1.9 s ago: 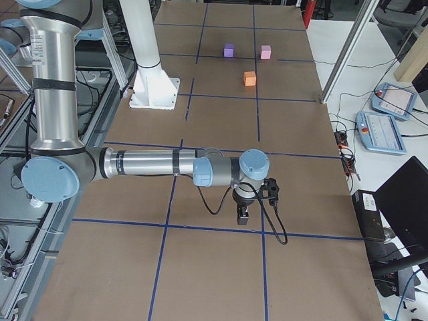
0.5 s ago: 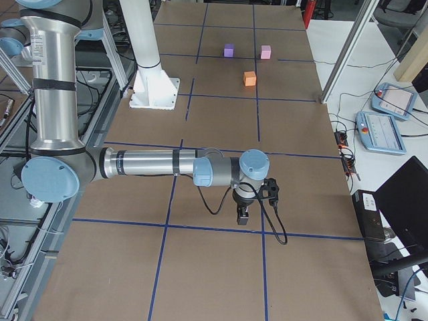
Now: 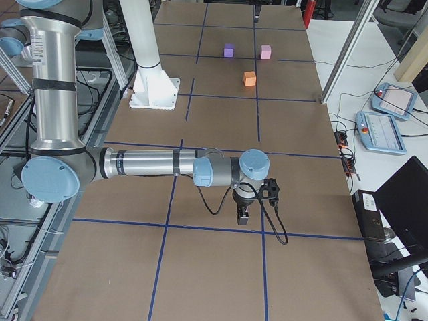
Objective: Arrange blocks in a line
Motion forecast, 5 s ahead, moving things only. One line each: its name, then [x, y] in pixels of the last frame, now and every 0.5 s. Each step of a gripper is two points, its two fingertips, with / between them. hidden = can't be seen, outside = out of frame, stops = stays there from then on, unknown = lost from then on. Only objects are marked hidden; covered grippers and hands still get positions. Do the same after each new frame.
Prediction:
orange block: [249, 78] [249, 78] [249, 78] [249, 78] [249, 78] [249, 78] [249, 78] [250, 77] [252, 74] [254, 72] [249, 59]
robot's left gripper: [253, 20]/[252, 25] [246, 41]/[246, 47] [239, 57]/[240, 65] [238, 67]/[240, 75] [244, 69]/[247, 78] [250, 69]/[252, 77] [248, 71]/[250, 80] [244, 74]/[246, 83] [244, 76]/[246, 84] [248, 74]/[250, 79] [244, 56]/[245, 61]

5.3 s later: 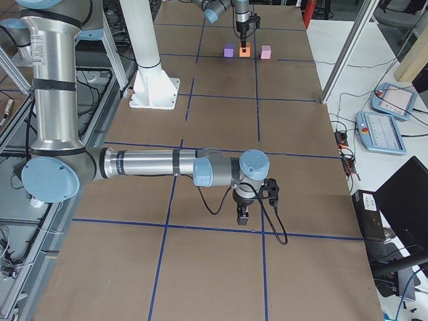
robot's left gripper: [241, 50]/[241, 54] [243, 52]/[243, 56] [248, 48]/[247, 52] [248, 46]/[247, 51] [247, 46]/[246, 50] [245, 47]/[245, 51] [243, 48]/[242, 52] [242, 47]/[241, 52] [243, 45]/[242, 52] [251, 30]/[250, 37] [254, 10]/[253, 16]

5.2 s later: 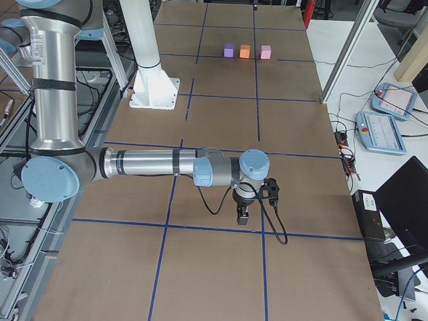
robot's left gripper: [251, 7]/[251, 12] [248, 3]/[248, 8] [245, 1]/[247, 6] outside/[244, 2] outside/[241, 2] outside/[240, 2] outside/[240, 2] outside/[239, 2] stops

